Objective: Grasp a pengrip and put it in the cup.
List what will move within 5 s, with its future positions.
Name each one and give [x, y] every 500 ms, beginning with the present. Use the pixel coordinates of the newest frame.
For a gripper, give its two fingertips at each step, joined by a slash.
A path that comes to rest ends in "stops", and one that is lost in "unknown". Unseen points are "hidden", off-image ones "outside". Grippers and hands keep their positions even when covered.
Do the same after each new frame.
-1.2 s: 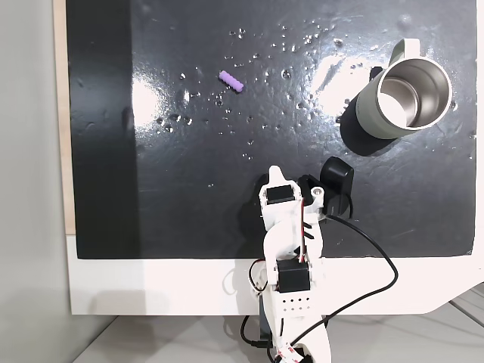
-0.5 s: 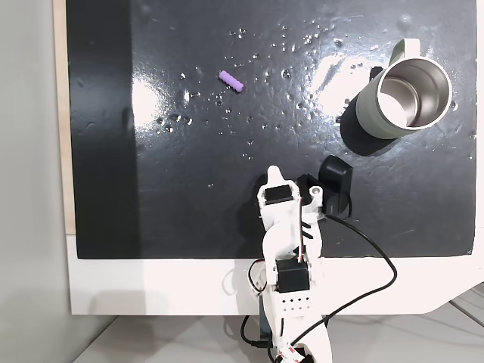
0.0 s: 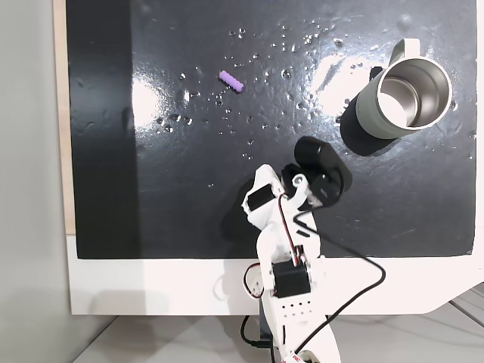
gripper: [272, 163]/[272, 163] [259, 121]/[259, 121] [232, 100]/[232, 100] [238, 92]/[221, 101] [238, 76]/[223, 88] [239, 79]/[226, 91] [244, 79]/[244, 80] [248, 86]/[247, 86] [326, 86]/[325, 86] [422, 69]/[421, 69] [454, 95]/[453, 95]

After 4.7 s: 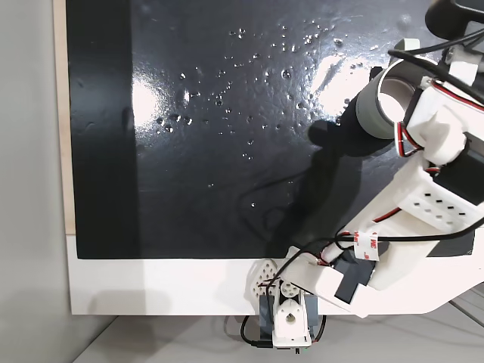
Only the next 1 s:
gripper: [443, 86]/[442, 85] [455, 95]/[454, 95] [464, 75]/[460, 74]

